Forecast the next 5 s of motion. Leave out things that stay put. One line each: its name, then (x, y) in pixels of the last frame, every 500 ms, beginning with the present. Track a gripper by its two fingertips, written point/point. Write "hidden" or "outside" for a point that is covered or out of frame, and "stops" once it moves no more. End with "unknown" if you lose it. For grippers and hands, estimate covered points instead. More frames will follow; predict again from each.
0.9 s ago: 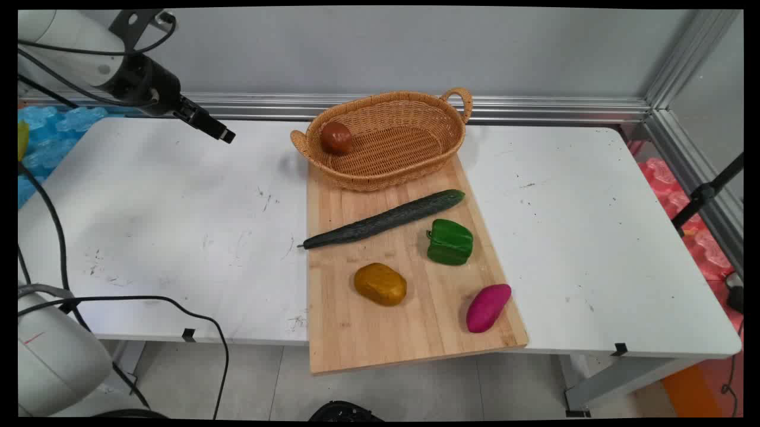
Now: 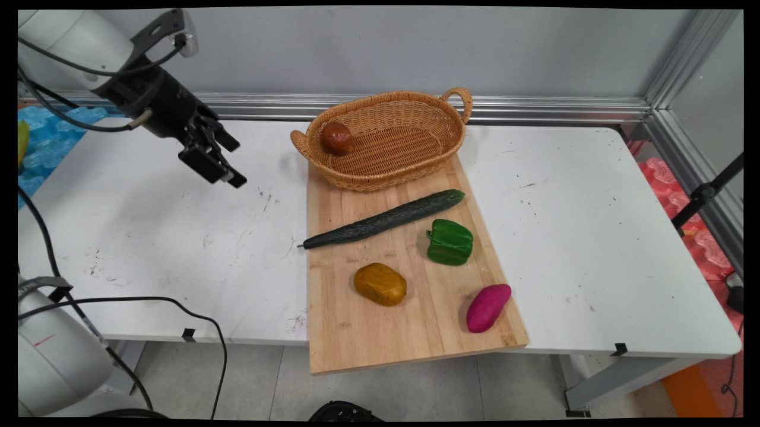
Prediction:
yellow-brown potato: (380, 285) (380, 285) (380, 285) (380, 285) (380, 285) (381, 287) (379, 281) (383, 245) (385, 187) (381, 123) (385, 89)
black robot gripper: (242, 184)/(236, 147) (256, 215)/(265, 170) (281, 257)/(304, 209) (317, 285)/(343, 237) (347, 297)/(371, 255) (364, 299)/(381, 266) (367, 294)/(383, 265) (372, 259)/(384, 227) (377, 199)/(381, 170) (380, 134)/(376, 114) (387, 99)/(382, 84)

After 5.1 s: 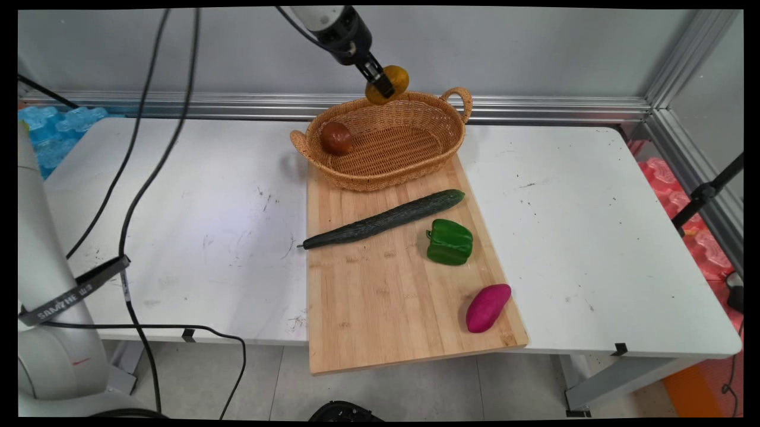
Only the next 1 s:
yellow-brown potato: (387, 84) (401, 96) (407, 111)
black robot gripper: (389, 94)/(385, 79) (402, 104)/(398, 91) (408, 119)/(405, 106)

